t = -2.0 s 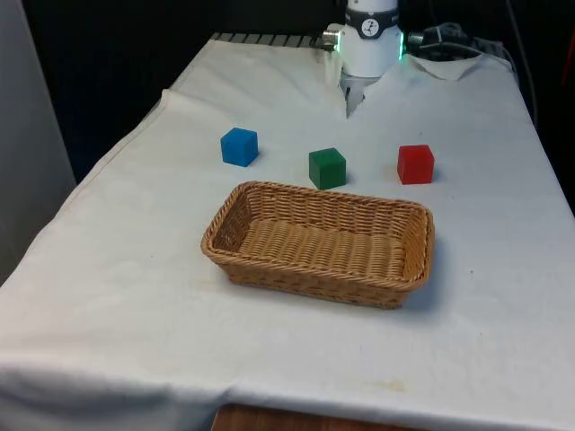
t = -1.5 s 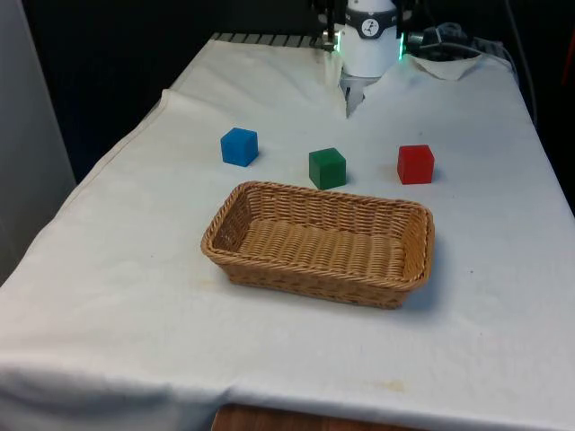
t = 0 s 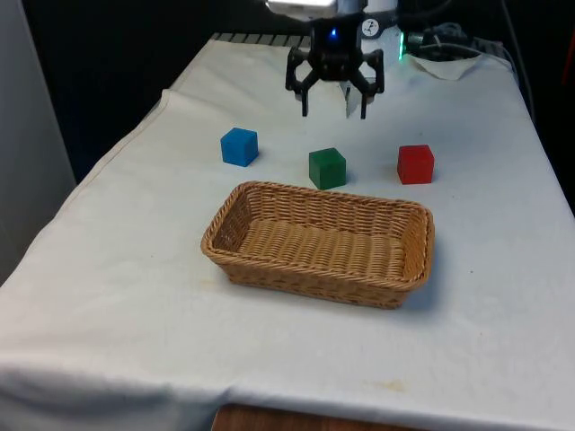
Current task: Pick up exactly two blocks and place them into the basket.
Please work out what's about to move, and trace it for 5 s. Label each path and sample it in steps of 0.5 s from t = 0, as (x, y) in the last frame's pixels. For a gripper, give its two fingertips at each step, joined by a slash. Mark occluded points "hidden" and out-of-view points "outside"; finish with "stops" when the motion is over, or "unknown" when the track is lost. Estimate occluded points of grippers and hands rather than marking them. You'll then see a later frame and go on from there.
green cube: (327, 169) (327, 169) (327, 169) (327, 169) (327, 169) (326, 169) (325, 170) (326, 162) (330, 140) (336, 115) (348, 104)
black two-finger gripper: (305, 115)/(363, 118) (302, 129)/(359, 134) (300, 144)/(356, 149) (298, 156)/(353, 163) (296, 160)/(351, 167) (299, 161)/(348, 168) (304, 164)/(343, 170) (309, 154)/(344, 158) (313, 130)/(348, 133) (318, 107)/(355, 108) (328, 95)/(367, 96)

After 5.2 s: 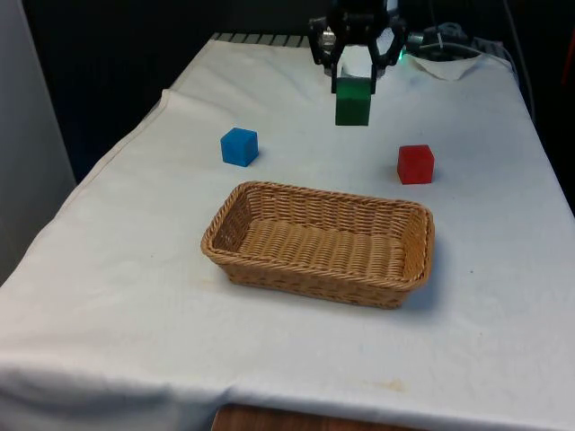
green cube: (353, 101) (364, 124) (374, 150) (384, 176) (368, 210) (354, 235) (351, 244) stops
black two-finger gripper: (333, 92)/(373, 93) (344, 114)/(384, 116) (352, 139)/(395, 141) (361, 164)/(405, 167) (346, 197)/(390, 202) (333, 220)/(377, 228) (327, 228)/(382, 236) (321, 211)/(391, 222) (326, 174)/(397, 183) (336, 135)/(407, 140) (336, 111)/(405, 113)

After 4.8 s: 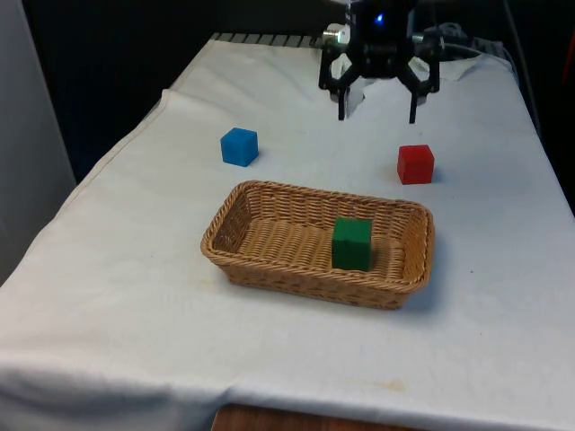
black two-finger gripper: (341, 119)/(411, 122) (329, 98)/(396, 100) (299, 91)/(364, 95) (276, 92)/(337, 99) (255, 95)/(313, 104) (231, 103)/(285, 113) (229, 110)/(281, 120) (218, 121)/(267, 132) (216, 130)/(265, 141) (219, 138)/(266, 148) (229, 154)/(262, 161)

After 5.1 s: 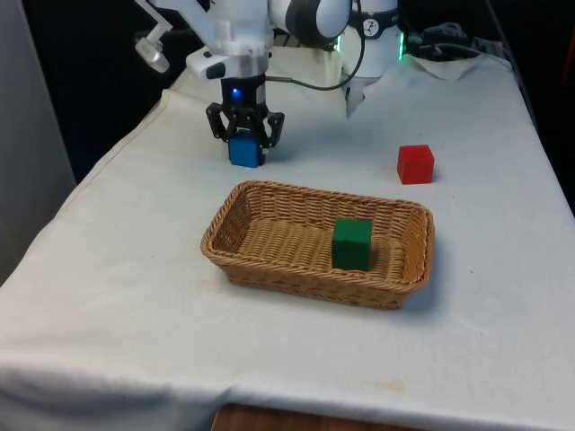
blue cube: (244, 149) (243, 147) (239, 132) (239, 117) (244, 102) (256, 97) (273, 105) (295, 130) (307, 178) (306, 212) (305, 224)
black two-finger gripper: (231, 157)/(261, 164) (229, 153)/(259, 160) (225, 139)/(256, 146) (225, 126)/(257, 132) (229, 114)/(265, 119) (240, 111)/(279, 114) (256, 122)/(296, 123) (276, 148)/(317, 149) (287, 195)/(328, 197) (285, 227)/(326, 233) (278, 234)/(329, 241)

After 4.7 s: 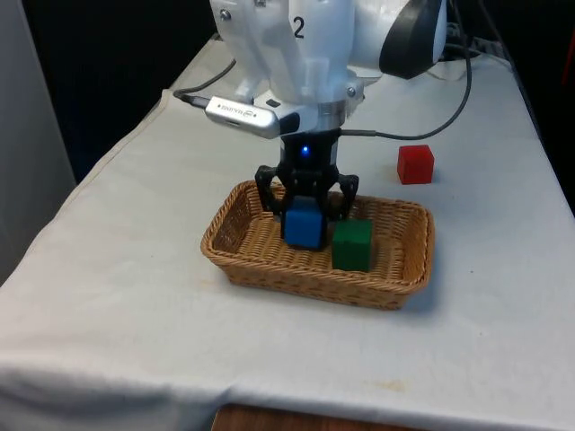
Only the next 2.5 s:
black two-finger gripper: (283, 237)/(323, 243) (274, 232)/(332, 239) (270, 210)/(337, 217) (270, 178)/(338, 183) (271, 149)/(337, 153) (272, 126)/(337, 129)

